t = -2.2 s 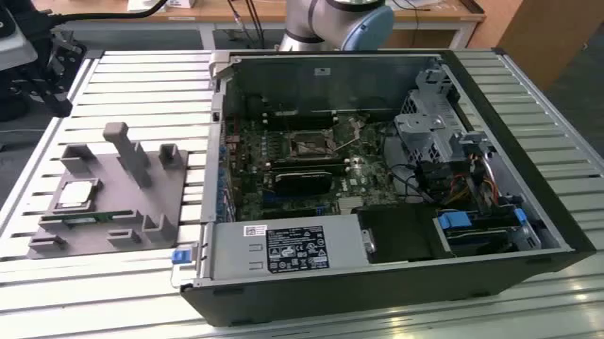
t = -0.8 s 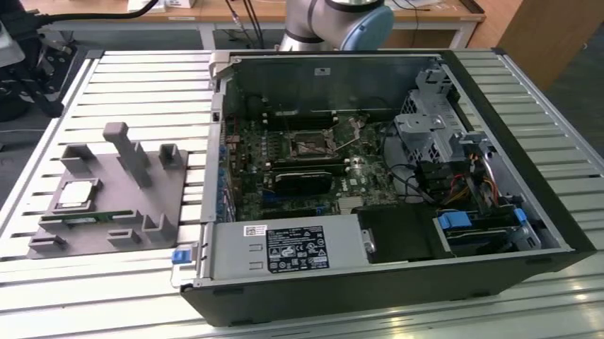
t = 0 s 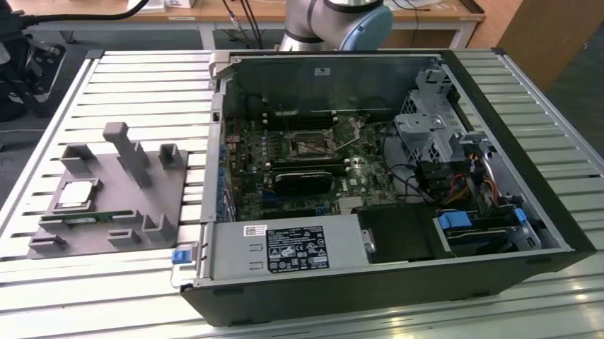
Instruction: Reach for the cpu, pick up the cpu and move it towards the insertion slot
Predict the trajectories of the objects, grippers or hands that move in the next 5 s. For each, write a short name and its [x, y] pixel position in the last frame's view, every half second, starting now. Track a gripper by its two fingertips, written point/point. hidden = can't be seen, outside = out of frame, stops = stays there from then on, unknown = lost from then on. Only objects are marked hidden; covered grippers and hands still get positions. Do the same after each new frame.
gripper: [48, 123]/[47, 123] [44, 123]/[44, 123] [41, 124]/[41, 124] [38, 124]/[38, 124] [36, 124]/[36, 124] [33, 125]/[32, 125] [32, 126]/[31, 126] [33, 129]/[32, 129] [34, 132]/[33, 132] stops

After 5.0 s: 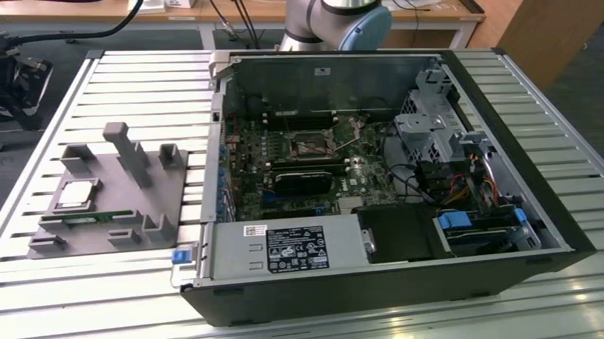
gripper: [36, 135]/[36, 135] [38, 138]/[38, 138] [41, 141]/[40, 141] [51, 144]/[33, 145] [62, 146]/[28, 148] [70, 148]/[23, 151] [76, 150]/[21, 154] [78, 153]/[24, 157] [79, 156]/[26, 160] [81, 159]/[28, 162] [83, 162]/[31, 165]

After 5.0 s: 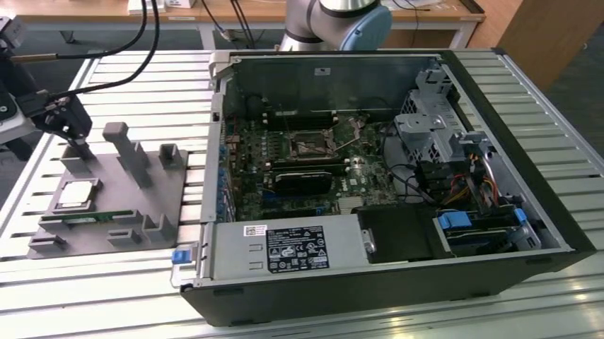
gripper: [83, 162]/[31, 165] [85, 164]/[33, 168] [88, 167]/[34, 171] [92, 170]/[34, 174] [94, 174]/[37, 178] [97, 177]/[40, 182] [99, 180]/[43, 184] [100, 182]/[44, 186] [99, 185]/[44, 190] [98, 189]/[48, 194] [96, 193]/[52, 197]

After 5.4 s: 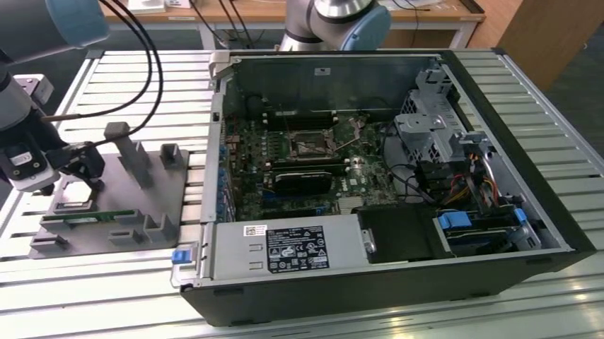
gripper: [96, 196]/[52, 200] [97, 199]/[54, 202] [96, 200]/[56, 204] [96, 202]/[58, 205] [95, 202]/[60, 205] [93, 203]/[63, 205] [92, 203]/[64, 205] [90, 201]/[61, 203] stops

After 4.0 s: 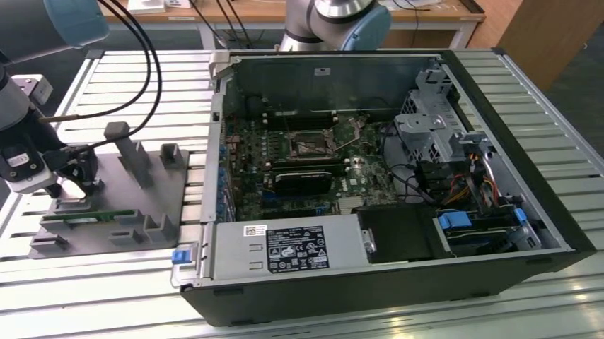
silver CPU chip: [73, 189] [72, 189] [71, 188] [69, 186] [67, 184] [65, 183] [62, 180] [60, 178] [58, 177] [56, 174] [54, 172]
gripper: [89, 200]/[60, 202] [89, 200]/[60, 202] [88, 198]/[59, 201] [86, 197]/[57, 199] [85, 194]/[55, 197] [83, 192]/[53, 195] [81, 190]/[51, 192] [79, 188]/[49, 190] [77, 186]/[47, 189] [76, 184]/[45, 187] [74, 182]/[43, 184]

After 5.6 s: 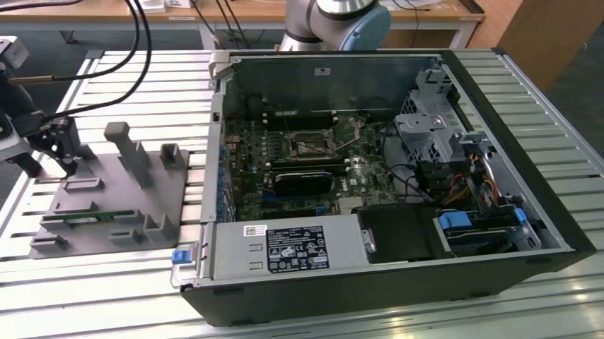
silver CPU chip: [52, 169] [50, 166] [47, 164] [42, 161] [39, 156] [37, 153] [34, 150] [31, 146] [27, 141] [23, 137] [20, 133]
gripper: [71, 180]/[40, 182] [69, 177]/[37, 180] [67, 174]/[34, 177] [63, 171]/[30, 173] [60, 166]/[26, 169] [57, 164]/[23, 166] [56, 161]/[21, 163] [53, 157]/[18, 159] [49, 152]/[14, 154] [46, 147]/[10, 149] [42, 142]/[5, 144]

